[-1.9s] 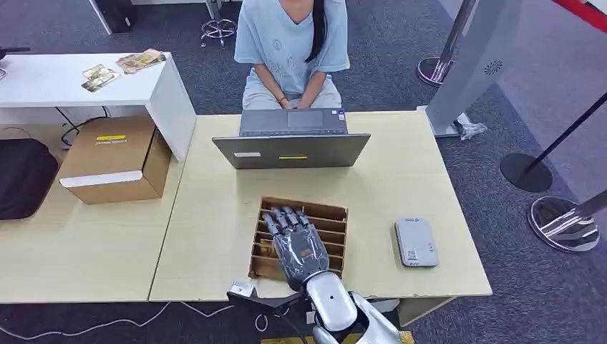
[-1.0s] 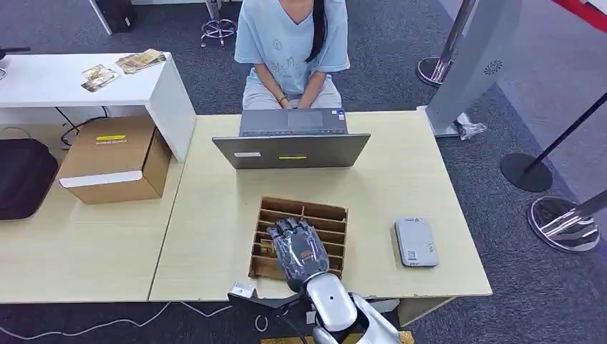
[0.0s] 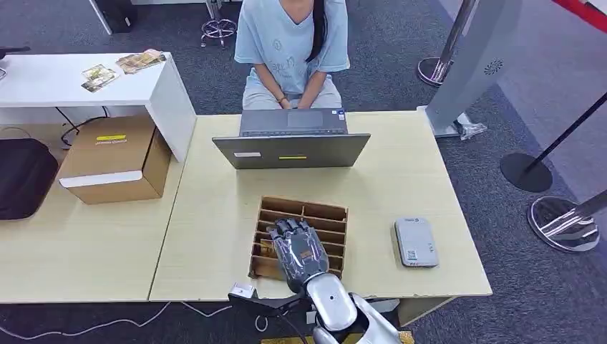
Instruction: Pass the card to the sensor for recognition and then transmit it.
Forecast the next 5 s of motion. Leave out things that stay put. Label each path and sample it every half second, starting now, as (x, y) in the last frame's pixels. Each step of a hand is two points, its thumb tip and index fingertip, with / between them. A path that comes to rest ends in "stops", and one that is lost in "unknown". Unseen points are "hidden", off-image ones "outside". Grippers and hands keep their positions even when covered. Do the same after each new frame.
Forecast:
small yellow printed card: (272, 248) (272, 249) (272, 251) (272, 252) (270, 254) (268, 253) (261, 250) (246, 237) (249, 208) (240, 174) (237, 166)
five-fingered robot hand: (278, 252)/(268, 229) (278, 253)/(270, 233) (278, 254)/(272, 237) (278, 255)/(273, 241) (277, 256)/(272, 244) (273, 255)/(269, 246) (266, 252)/(264, 245) (260, 242)/(258, 234) (265, 220)/(264, 211) (255, 183)/(253, 175) (251, 174)/(249, 166)
human hand on the left: (294, 107)/(290, 113) (294, 107)/(290, 113) (294, 107)/(290, 113) (294, 107)/(290, 113) (294, 107)/(290, 113) (294, 107)/(290, 113) (294, 107)/(290, 113) (295, 106)/(291, 113) (291, 97)/(290, 105) (260, 68)/(272, 78) (256, 73)/(273, 81)

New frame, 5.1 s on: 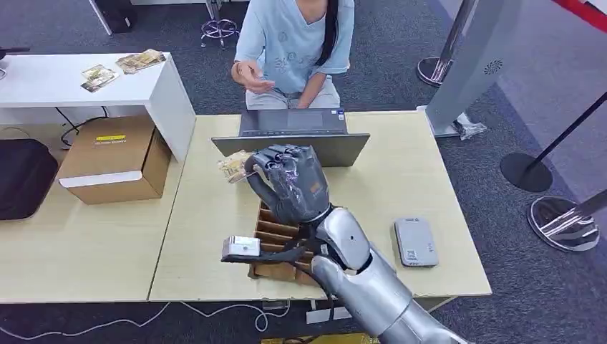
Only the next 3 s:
small yellow printed card: (237, 166) (243, 108) (250, 100) (253, 103) (253, 86) (268, 81) (294, 97)
five-fingered robot hand: (250, 173)/(249, 165) (250, 110)/(249, 101) (258, 102)/(257, 94) (263, 106)/(262, 95) (264, 110)/(261, 74) (275, 124)/(283, 65) (293, 146)/(321, 75)
human hand on the left: (256, 75)/(274, 84) (259, 82)/(265, 93) (249, 96)/(243, 105) (248, 102)/(240, 109) (252, 88)/(253, 96) (267, 84)/(273, 96) (290, 95)/(293, 112)

